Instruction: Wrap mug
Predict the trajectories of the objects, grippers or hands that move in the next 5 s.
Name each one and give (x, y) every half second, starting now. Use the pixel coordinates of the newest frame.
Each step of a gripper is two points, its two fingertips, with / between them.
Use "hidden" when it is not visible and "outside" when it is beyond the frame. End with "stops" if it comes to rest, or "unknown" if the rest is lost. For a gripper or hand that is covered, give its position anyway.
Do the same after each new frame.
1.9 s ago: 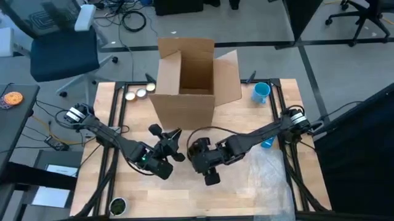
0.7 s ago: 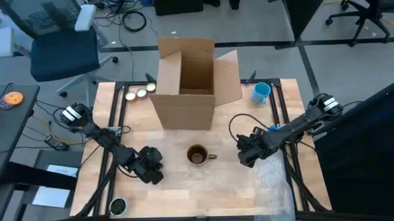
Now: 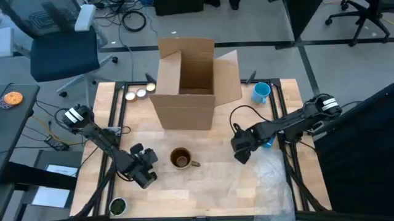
brown ceramic mug: (182, 158) (182, 158) (182, 158) (182, 159) (182, 161) (179, 166) (179, 166) (182, 164) (188, 161) stops
left gripper: (147, 163)/(148, 166) (151, 165)/(152, 167) (156, 167)/(158, 170) (167, 174)/(165, 177) (167, 173)/(166, 176) (162, 169)/(162, 172) (164, 164)/(163, 169) (159, 163)/(160, 167) (162, 161)/(163, 165) (175, 158)/(175, 161) (183, 155)/(182, 161)
right gripper: (236, 142)/(239, 150) (233, 145)/(236, 151) (230, 147)/(232, 151) (224, 145)/(226, 147) (220, 144)/(221, 146) (209, 151)/(210, 153) (209, 150)/(210, 152) (220, 139)/(221, 141) (224, 140)/(225, 142) (213, 152)/(214, 154) (208, 155)/(209, 156)

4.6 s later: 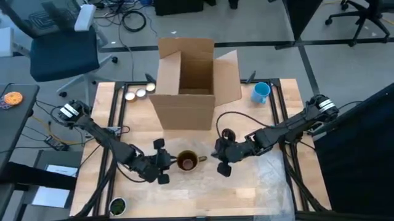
left gripper: (177, 157)/(178, 160) (184, 154)/(183, 161) (191, 151)/(188, 162) (198, 148)/(193, 163) (198, 147)/(193, 163) (201, 144)/(198, 159) (203, 145)/(199, 160) (202, 149)/(199, 151) (200, 144)/(199, 146) (199, 145)/(198, 148) (198, 146)/(197, 149)
right gripper: (211, 154)/(212, 156) (208, 155)/(208, 157) (204, 155)/(205, 157) (201, 156)/(201, 158) (201, 156)/(201, 158) (200, 157)/(201, 158) (201, 157)/(201, 158) (205, 156)/(205, 161) (221, 157)/(221, 163) (235, 160)/(235, 168) (243, 164)/(243, 171)

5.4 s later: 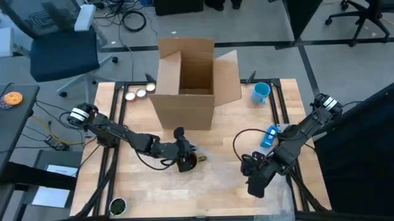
clear bubble wrap sheet: (190, 171) (190, 171) (188, 171) (187, 171) (185, 171) (184, 171) (183, 170) (182, 168) stops
left gripper: (197, 147)/(196, 150) (196, 149)/(196, 151) (195, 151)/(194, 153) (193, 154)/(193, 156) (194, 159)/(193, 162) (194, 156)/(193, 158) (190, 147)/(190, 150) (188, 140)/(189, 143) (189, 136)/(190, 138) (190, 131)/(190, 133) (190, 131)/(190, 133)
right gripper: (243, 166)/(244, 174) (239, 165)/(239, 172) (234, 167)/(235, 173) (228, 170)/(230, 175) (220, 177)/(221, 179) (221, 180)/(222, 187) (222, 175)/(222, 185) (218, 170)/(217, 181) (211, 169)/(210, 179) (204, 168)/(202, 178) (215, 163)/(210, 172)

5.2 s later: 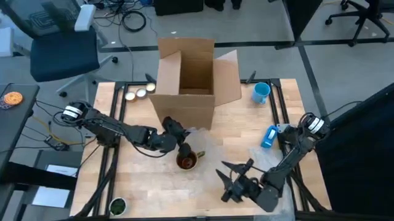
left gripper: (190, 131)/(190, 133) (189, 138)/(190, 139) (188, 145)/(189, 148) (189, 147)/(189, 150) (190, 150)/(191, 152) (192, 152)/(192, 154) (192, 154)/(192, 156) (192, 154)/(192, 157) (191, 157)/(191, 160) (190, 161)/(190, 163) (186, 161)/(185, 166)
right gripper: (221, 161)/(215, 169) (223, 162)/(219, 170) (226, 143)/(220, 151) (229, 133)/(223, 142) (220, 146)/(218, 155) (245, 138)/(245, 149) (244, 147)/(242, 160) (238, 159)/(237, 171) (231, 165)/(231, 173) (224, 170)/(224, 174) (218, 173)/(218, 175)

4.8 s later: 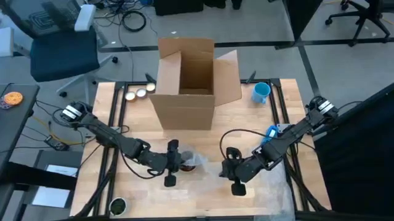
brown ceramic mug: (188, 161) (188, 161) (188, 161) (188, 161) (188, 161) (188, 161) (188, 161) (188, 161) (188, 161) (188, 161) (197, 161)
left gripper: (190, 160)/(189, 165) (182, 163)/(182, 168) (175, 166)/(174, 172) (173, 167)/(173, 174) (178, 166)/(177, 175) (182, 166)/(182, 176) (183, 165)/(183, 175) (182, 164)/(181, 173) (180, 162)/(179, 171) (177, 158)/(177, 165) (185, 160)/(186, 167)
right gripper: (219, 174)/(219, 176) (216, 171)/(216, 174) (213, 169)/(213, 171) (210, 168)/(210, 170) (208, 168)/(208, 170) (206, 169)/(206, 171) (201, 167)/(201, 169) (193, 165)/(193, 167) (185, 162)/(186, 165) (184, 161)/(185, 164) (192, 161)/(193, 164)

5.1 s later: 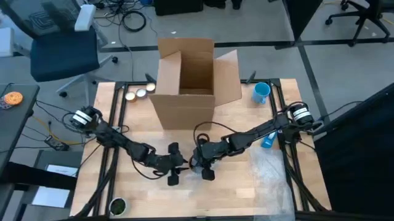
brown ceramic mug: (200, 161) (208, 160) (209, 160) (209, 160) (210, 162) stops
clear bubble wrap sheet: (185, 169) (190, 169) stops
left gripper: (188, 161)/(190, 168) (197, 158)/(197, 165) (198, 153)/(198, 160) (198, 152)/(198, 160) (198, 152)/(198, 160) (198, 152)/(198, 160) (199, 152)/(200, 159) stops
right gripper: (195, 161)/(196, 164) (204, 161)/(205, 164) (206, 161)/(206, 163) (206, 160)/(206, 162) (207, 164)/(208, 167) (207, 163)/(208, 166) (208, 161)/(208, 164) (208, 160)/(208, 163) (211, 162)/(212, 165) stops

